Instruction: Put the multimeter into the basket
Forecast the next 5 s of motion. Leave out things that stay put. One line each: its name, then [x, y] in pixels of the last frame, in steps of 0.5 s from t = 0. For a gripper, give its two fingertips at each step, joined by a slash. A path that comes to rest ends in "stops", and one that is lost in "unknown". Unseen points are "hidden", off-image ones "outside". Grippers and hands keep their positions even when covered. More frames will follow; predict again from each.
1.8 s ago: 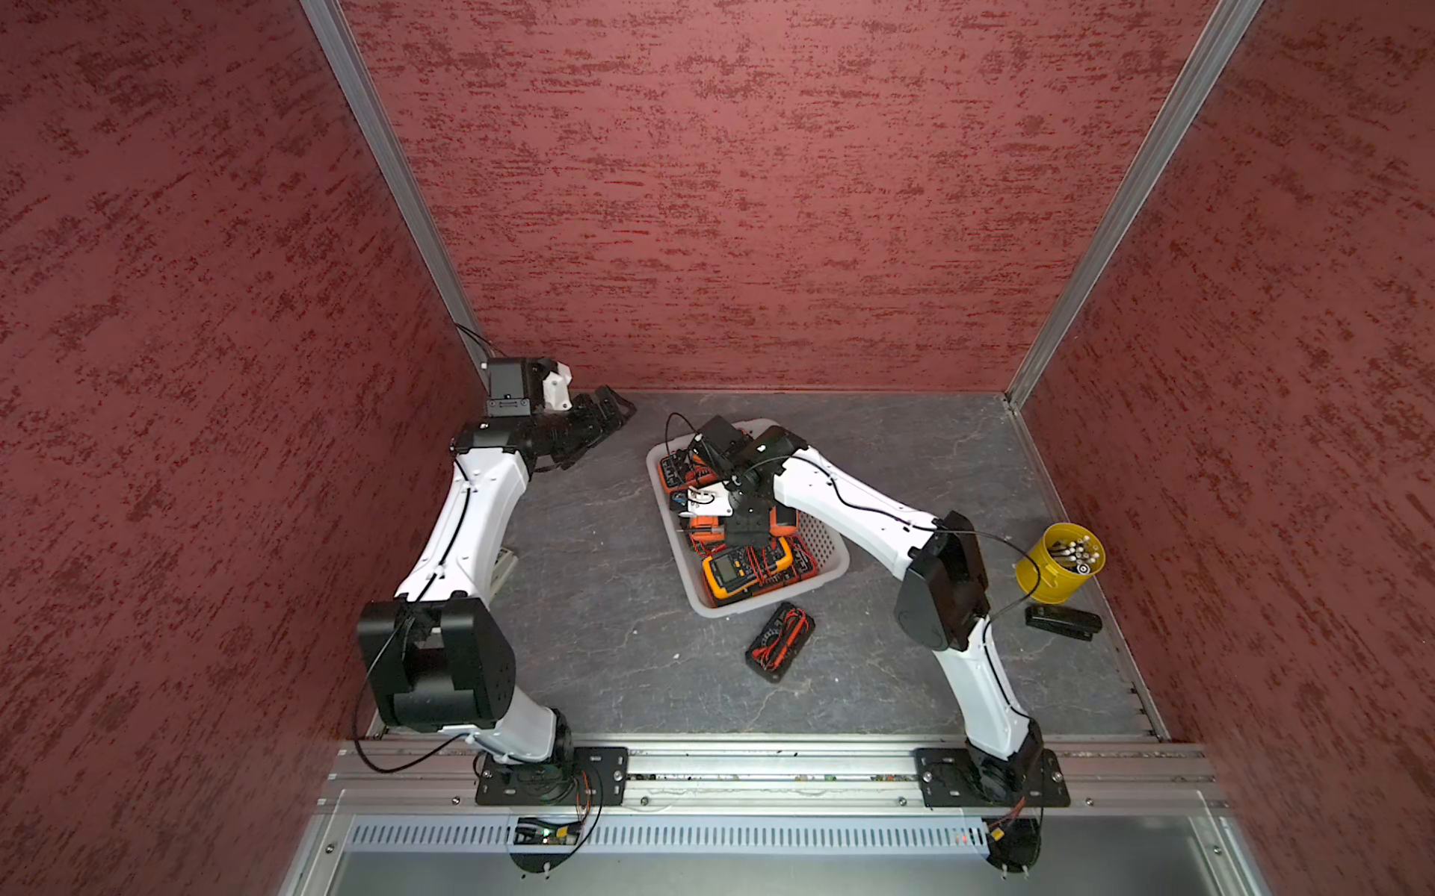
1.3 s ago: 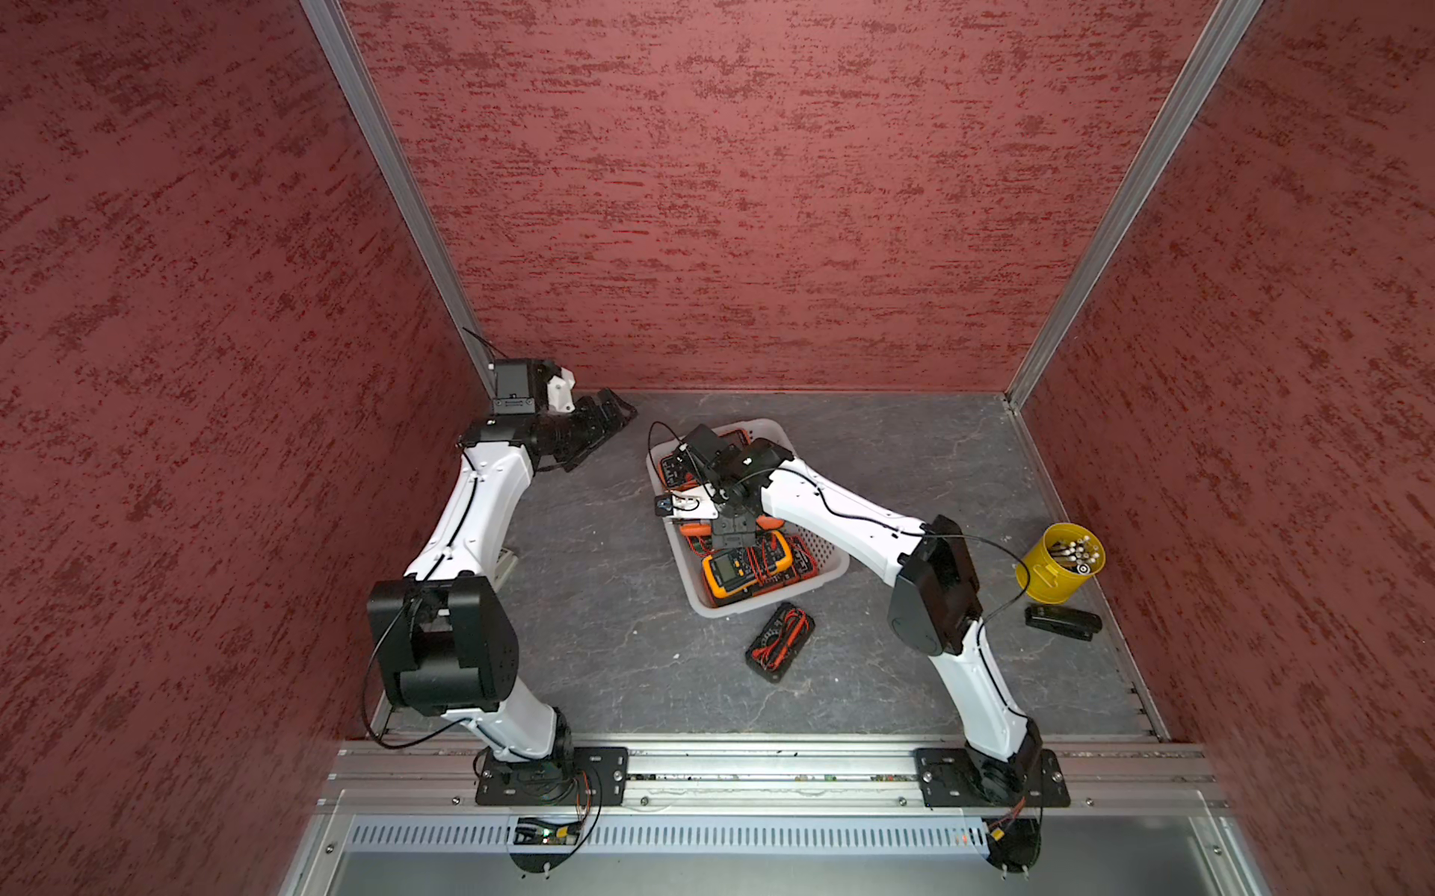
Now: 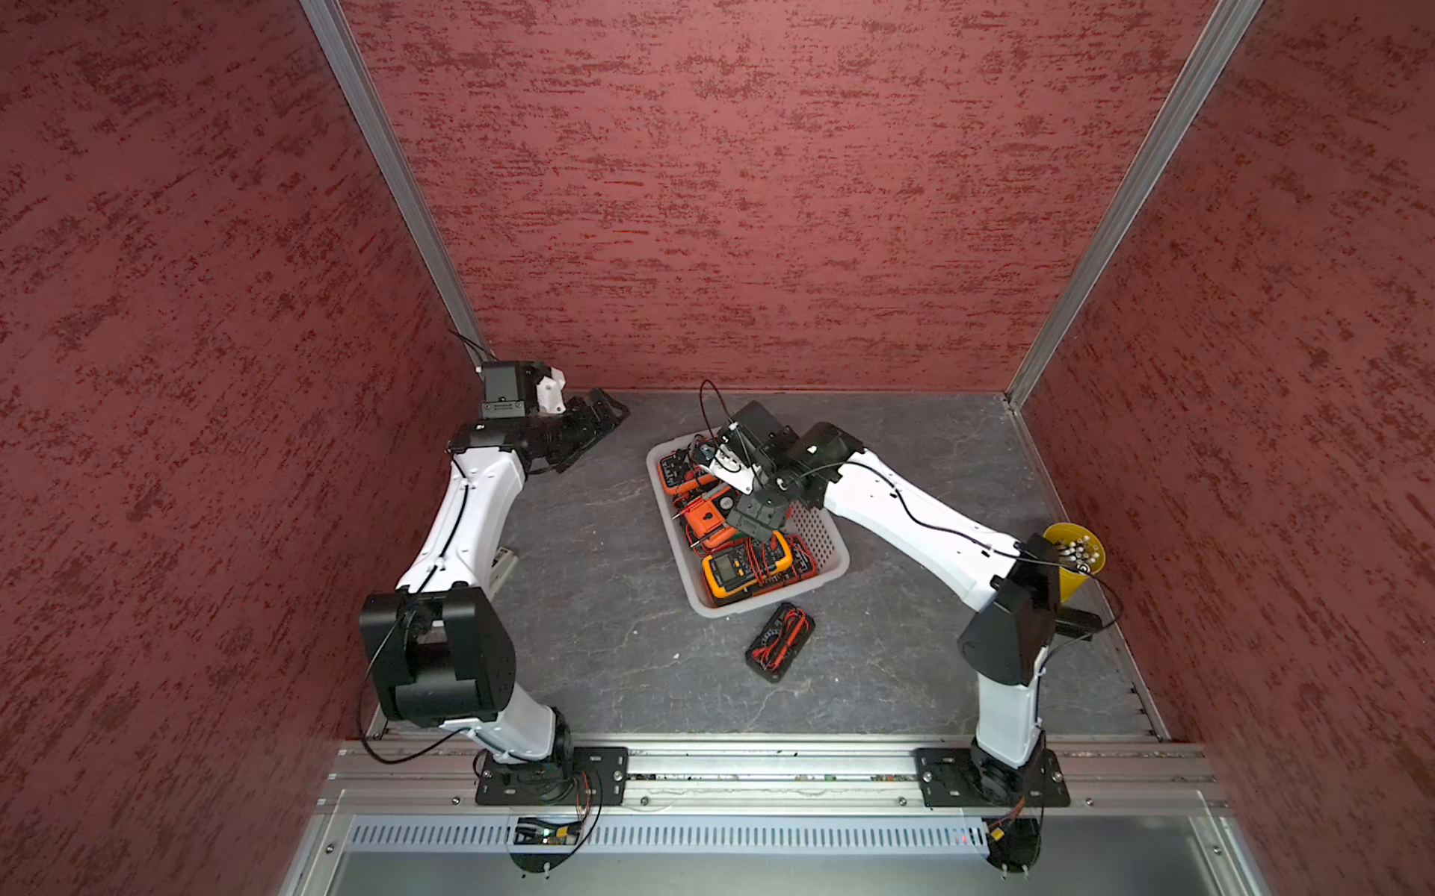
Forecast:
black multimeter with red leads: [780, 641] [780, 641] hidden hidden [786, 646] [795, 651] [800, 654] [800, 654] [800, 654] [804, 658] [812, 643]
robot's left gripper: [589, 443]/[627, 412] [596, 467]/[640, 444] [592, 474]/[638, 452] [595, 479]/[641, 458] [596, 482]/[642, 460] [591, 482]/[638, 461] stops
robot's right gripper: [745, 520]/[771, 468] [766, 569]/[831, 559] [768, 666]/[832, 675] [750, 646]/[809, 660] [757, 642]/[814, 655] [802, 659]/[854, 675] [765, 646]/[824, 653] [771, 642]/[824, 650] [779, 650]/[830, 655] [781, 648]/[822, 652] [802, 662]/[842, 658]

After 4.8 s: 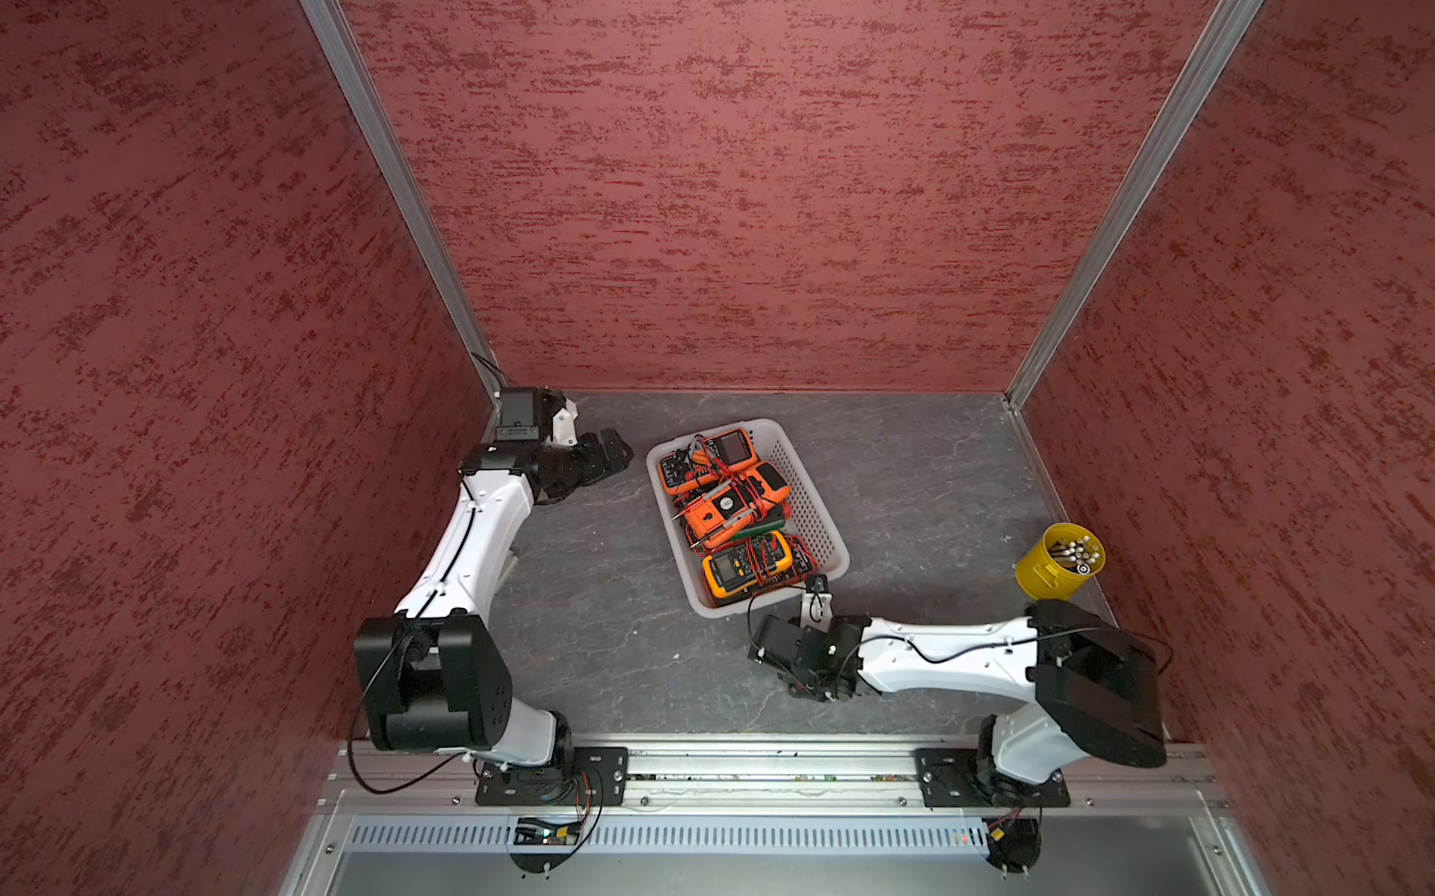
black multimeter with red leads: [809, 663] [817, 612] [824, 561] [777, 546] [750, 569] [743, 569] [736, 562] stops
robot's left gripper: [584, 476]/[631, 454] [579, 475]/[626, 451] [582, 469]/[627, 444] [577, 462]/[621, 434] [572, 461]/[616, 432] [568, 463]/[610, 432] [564, 461]/[606, 430] [554, 481]/[600, 453] [566, 504]/[618, 490] stops
robot's right gripper: [789, 653]/[828, 654] [824, 645]/[867, 636] [820, 565]/[856, 538] [757, 545]/[769, 509] [744, 590]/[745, 552] [740, 580]/[737, 540] [740, 570]/[743, 510] [816, 489]/[867, 450] [883, 495]/[942, 483] [913, 503]/[973, 501] [916, 502]/[975, 504]

